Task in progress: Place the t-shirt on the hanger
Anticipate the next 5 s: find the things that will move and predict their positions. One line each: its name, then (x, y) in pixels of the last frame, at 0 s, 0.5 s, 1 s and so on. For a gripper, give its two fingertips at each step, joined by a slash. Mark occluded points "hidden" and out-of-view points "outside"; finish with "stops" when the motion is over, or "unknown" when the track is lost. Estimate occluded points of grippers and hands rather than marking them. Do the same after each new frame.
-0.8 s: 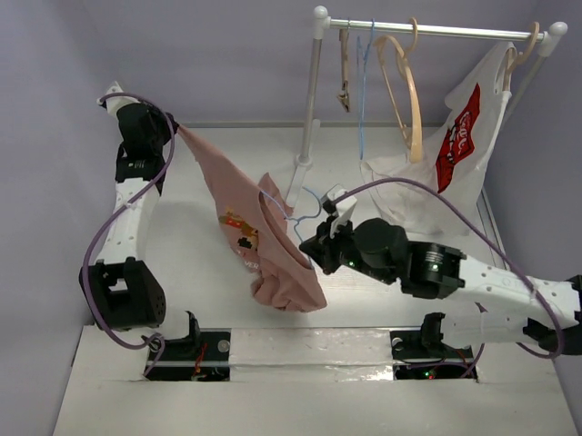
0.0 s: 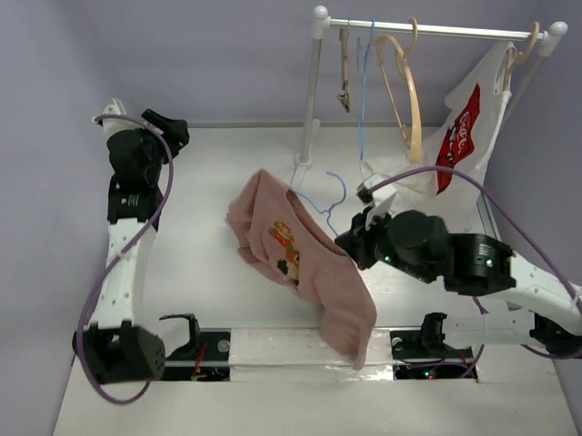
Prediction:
pink t-shirt: (305, 262) (320, 268) (337, 257) (366, 227) (400, 188) (411, 167) (411, 165) (411, 166) (414, 167) stops
blue wire hanger: (316, 223) (345, 237) (389, 223) (424, 180) (461, 115) (476, 82) (473, 82) (467, 88) (464, 90) stops
robot's left gripper: (170, 133)/(183, 122) (213, 173)/(233, 176) (221, 216)/(246, 229) (226, 226)/(250, 242) (226, 227)/(250, 243) (224, 228)/(249, 244) (223, 229)/(248, 245) (222, 230)/(246, 246) (222, 230)/(247, 246) (216, 229)/(241, 241) (197, 212)/(225, 218)
robot's right gripper: (337, 235)/(337, 235) (365, 252)/(365, 252) (404, 235)/(404, 235) (439, 185)/(439, 185) (466, 129)/(466, 129) (482, 97)/(482, 97) (478, 86)/(478, 86) (470, 96)/(470, 96) (452, 94)/(488, 101) (470, 129)/(506, 139) (458, 232)/(487, 216)

